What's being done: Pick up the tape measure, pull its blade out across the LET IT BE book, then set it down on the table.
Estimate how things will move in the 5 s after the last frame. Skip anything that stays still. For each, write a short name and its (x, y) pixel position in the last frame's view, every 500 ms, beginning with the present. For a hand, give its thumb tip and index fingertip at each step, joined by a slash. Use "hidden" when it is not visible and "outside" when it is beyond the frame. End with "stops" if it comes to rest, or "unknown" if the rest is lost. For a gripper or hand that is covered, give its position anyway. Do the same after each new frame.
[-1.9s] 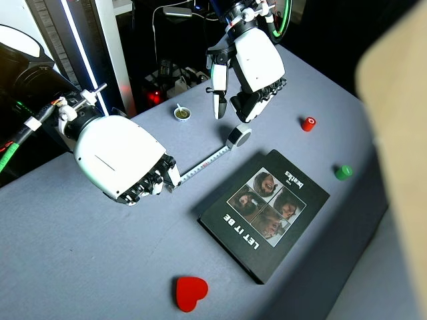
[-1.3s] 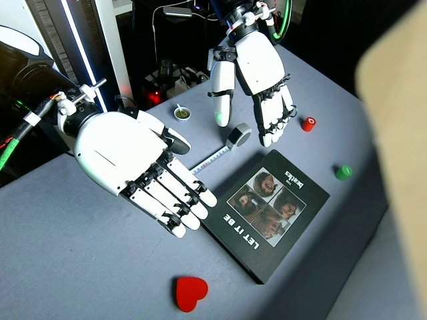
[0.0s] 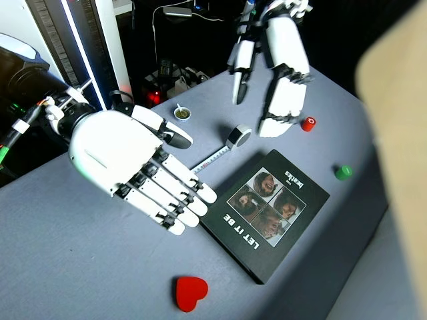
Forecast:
grey tape measure: (238, 136) (238, 136) (238, 136) (238, 136) (238, 136) (238, 136) (238, 136) (238, 136) (236, 136) (245, 132) (260, 126)
left robot hand: (191, 143)/(215, 201) (190, 143)/(213, 199) (189, 144)/(213, 199) (189, 143)/(214, 199) (190, 143)/(214, 198) (190, 143)/(214, 198) (190, 143)/(214, 197) (190, 143)/(214, 197) (190, 143)/(214, 197) (192, 140)/(218, 193) (194, 134)/(223, 186)
right robot hand: (237, 103)/(261, 135) (223, 109)/(244, 138) (234, 119)/(254, 144) (235, 121)/(252, 145) (235, 121)/(251, 144) (234, 122)/(249, 144) (233, 123)/(246, 146) (232, 125)/(244, 147) (233, 127)/(242, 147) (242, 124)/(250, 143) (256, 118)/(264, 137)

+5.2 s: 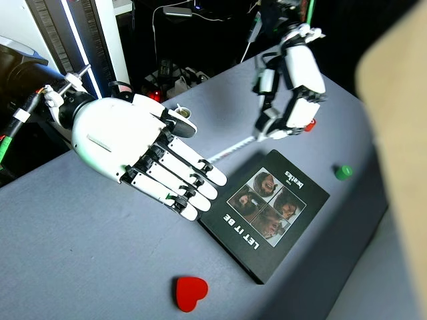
grey tape measure: (266, 124) (293, 125) (299, 127) (303, 129) stops
left robot hand: (195, 132)/(225, 183) (233, 158)/(259, 176) (243, 167)/(267, 180) (246, 168)/(267, 185) (250, 170)/(271, 190) (252, 172)/(272, 192) (251, 171)/(271, 191) (251, 171)/(270, 189) (252, 168)/(260, 179) (246, 174)/(252, 184) (238, 182)/(246, 193)
right robot hand: (262, 116)/(270, 135) (288, 118)/(298, 137) (293, 120)/(305, 141) (297, 122)/(309, 143) stops

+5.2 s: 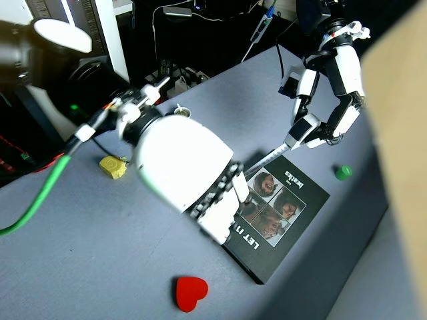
left robot hand: (235, 185)/(243, 197) (204, 243)/(215, 259) (181, 288)/(193, 306) (188, 272)/(201, 292) (211, 235)/(226, 257) (227, 207)/(245, 230) (232, 195)/(256, 215) (230, 193)/(250, 215) (231, 193)/(251, 214) stops

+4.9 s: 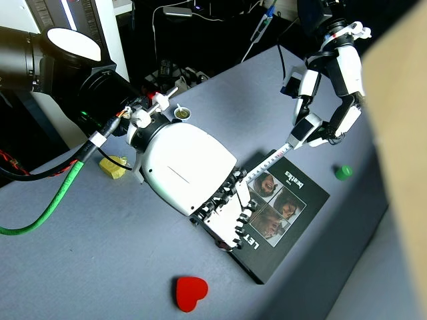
grey tape measure: (304, 129) (304, 129) (303, 130) (302, 131) (302, 131) (304, 130) (305, 130) (306, 131) (306, 134) (308, 143) (314, 151)
left robot hand: (232, 192)/(251, 213) (236, 191)/(246, 203) (222, 199)/(232, 215) (208, 207)/(218, 226) (194, 223)/(206, 244) (182, 243)/(195, 267) (191, 232)/(211, 269) (202, 213)/(227, 269) (210, 168)/(234, 250) (206, 137)/(230, 219) (207, 130)/(231, 211)
right robot hand: (297, 123)/(310, 144) (296, 123)/(310, 144) (295, 124)/(309, 144) (294, 124)/(308, 145) (295, 124)/(309, 145) (296, 124)/(310, 145) (297, 124)/(311, 145) (298, 124)/(312, 145) (298, 127)/(312, 147) (300, 135)/(314, 154) (306, 143)/(320, 162)

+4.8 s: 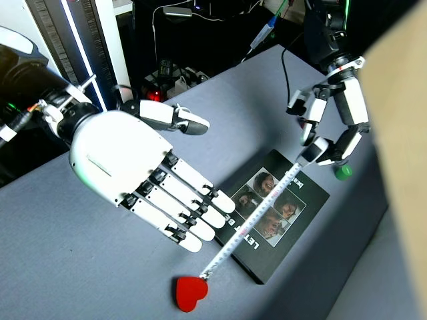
grey tape measure: (313, 151) (316, 151) (324, 151) (328, 149) (330, 147) (330, 147) (330, 147) (319, 141) (293, 125) (284, 120) (279, 119)
left robot hand: (209, 127)/(234, 210) (205, 133)/(228, 213) (204, 135)/(226, 213) (191, 139)/(212, 210) (182, 131)/(206, 195) (176, 124)/(204, 182) (174, 123)/(203, 177) stops
right robot hand: (304, 143)/(319, 163) (308, 143)/(322, 161) (315, 143)/(330, 161) (319, 142)/(334, 159) (321, 142)/(336, 158) (320, 141)/(335, 158) (320, 141)/(335, 158) (311, 134)/(324, 152) (286, 117)/(298, 136) (277, 113)/(289, 131) (271, 112)/(284, 129)

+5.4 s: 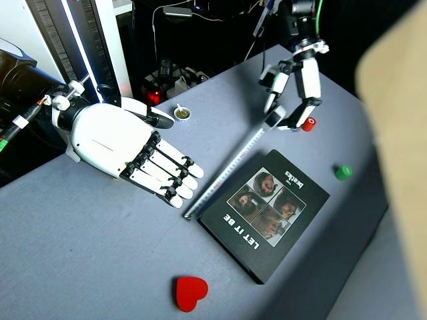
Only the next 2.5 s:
grey tape measure: (274, 118) (262, 132) stops
left robot hand: (174, 123)/(203, 175) (174, 123)/(203, 175) (174, 123)/(203, 175) (171, 146)/(178, 169) (168, 165)/(159, 164) (167, 163)/(159, 167)
right robot hand: (266, 112)/(280, 127) (260, 115)/(278, 139) (281, 116)/(306, 142) (279, 119)/(301, 130) (268, 120)/(287, 118) (222, 112)/(240, 111)

